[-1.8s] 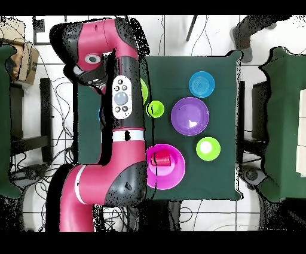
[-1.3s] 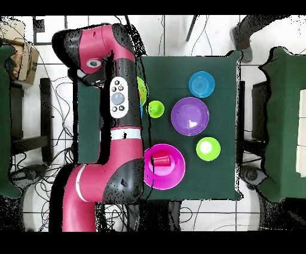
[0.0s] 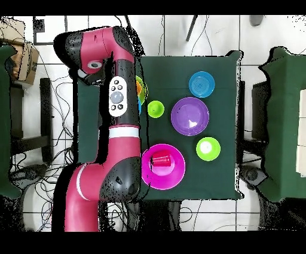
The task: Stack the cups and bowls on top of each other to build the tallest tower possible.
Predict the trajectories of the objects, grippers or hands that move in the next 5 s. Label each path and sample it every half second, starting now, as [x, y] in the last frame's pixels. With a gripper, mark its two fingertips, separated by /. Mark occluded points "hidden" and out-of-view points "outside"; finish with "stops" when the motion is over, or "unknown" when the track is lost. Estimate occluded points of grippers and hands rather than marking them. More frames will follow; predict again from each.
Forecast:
large blue bowl: [123, 105] hidden hidden hidden [109, 113] [114, 109] hidden [123, 93] [120, 90] [121, 84] [125, 81]
gripper: [116, 91]/[116, 91] [114, 89]/[114, 89] [111, 90]/[111, 90] [108, 94]/[108, 94] [104, 98]/[104, 98] [109, 93]/[109, 93] [122, 87]/[122, 87] [118, 81]/[118, 81] [109, 74]/[109, 74] [112, 66]/[112, 66] [116, 64]/[116, 64]

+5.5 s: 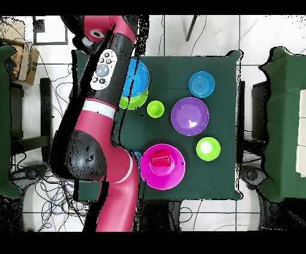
large blue bowl: [130, 78] [130, 77] [130, 75] [130, 76] [136, 79] [133, 81] [130, 84] [126, 86] [126, 88] [128, 88] [129, 87]
gripper: [118, 63]/[118, 63] [118, 62]/[118, 62] [117, 59]/[117, 59] [117, 60]/[117, 60] [122, 63]/[122, 63] [121, 66]/[121, 66] [115, 69]/[115, 69] [110, 73]/[110, 73] [110, 75]/[110, 75] [113, 76]/[113, 76] [114, 74]/[114, 74]

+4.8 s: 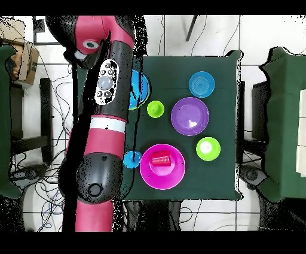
large blue bowl: [129, 89] [130, 84] [128, 84] [129, 89] [132, 92] [134, 93] [134, 93] [135, 93] [132, 93] [129, 94] [125, 102]
gripper: [114, 76]/[114, 76] [115, 72]/[115, 72] [113, 72]/[113, 72] [114, 77]/[114, 77] [118, 80]/[118, 80] [119, 81]/[119, 81] [120, 81]/[120, 81] [121, 81]/[121, 81] [118, 81]/[118, 81] [115, 83]/[115, 83] [110, 82]/[118, 86]

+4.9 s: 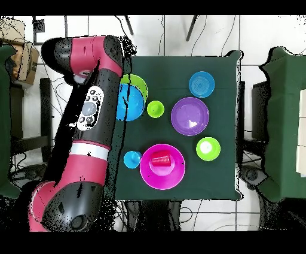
large blue bowl: [125, 102] [123, 102] [124, 102] [124, 102] [121, 102] [106, 106] [102, 110] stops
gripper: [110, 82]/[118, 86] [109, 80]/[117, 84] [109, 79]/[117, 84] [109, 79]/[117, 84] [109, 74]/[117, 79] [111, 72]/[119, 76] [117, 76]/[125, 81] [123, 68]/[131, 73] [139, 48]/[147, 54] [140, 55]/[148, 59] [128, 75]/[135, 80]

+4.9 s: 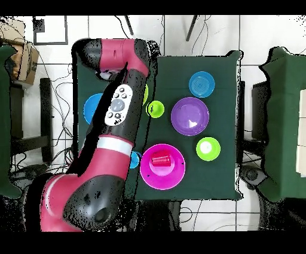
gripper: [129, 72]/[137, 77] [124, 86]/[131, 91] [120, 86]/[128, 92] [114, 96]/[122, 102] [117, 103]/[124, 110] [120, 109]/[127, 114] [118, 111]/[126, 116] [118, 109]/[126, 114] [116, 110]/[123, 115] [114, 111]/[121, 117] [115, 115]/[121, 121]

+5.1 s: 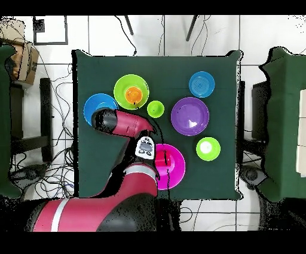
large blue bowl: [101, 111] [101, 111] [101, 111] [101, 111] [98, 108] [94, 106] [87, 104] [79, 97] [80, 86] [92, 79] [100, 73]
gripper: [114, 115]/[121, 121] [109, 116]/[115, 122] [106, 116]/[112, 123] [105, 118]/[112, 124] [107, 119]/[108, 120] [105, 119]/[105, 119] [97, 115]/[97, 115] [91, 109]/[91, 109] [93, 99]/[93, 99] [108, 90]/[108, 90] [114, 85]/[114, 85]

